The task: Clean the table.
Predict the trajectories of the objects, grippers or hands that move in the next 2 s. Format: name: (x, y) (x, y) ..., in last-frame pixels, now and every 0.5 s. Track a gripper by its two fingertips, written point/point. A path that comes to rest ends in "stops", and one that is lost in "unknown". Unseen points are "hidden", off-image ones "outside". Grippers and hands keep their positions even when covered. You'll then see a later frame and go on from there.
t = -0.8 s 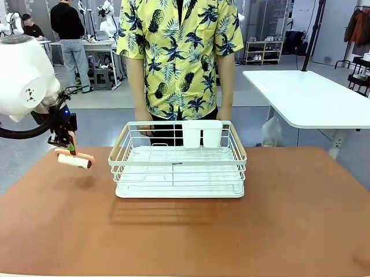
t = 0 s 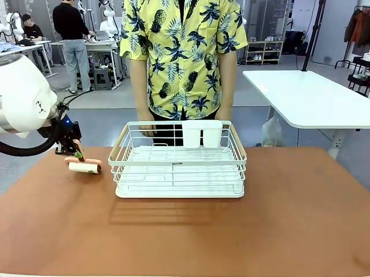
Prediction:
pink lint roller: (82, 161) (82, 166) (82, 171) (82, 175) (82, 175)
robot's left gripper: (81, 152)/(79, 156) (81, 149)/(76, 161) (78, 148)/(70, 168) (71, 151)/(60, 171) (69, 149)/(57, 169)

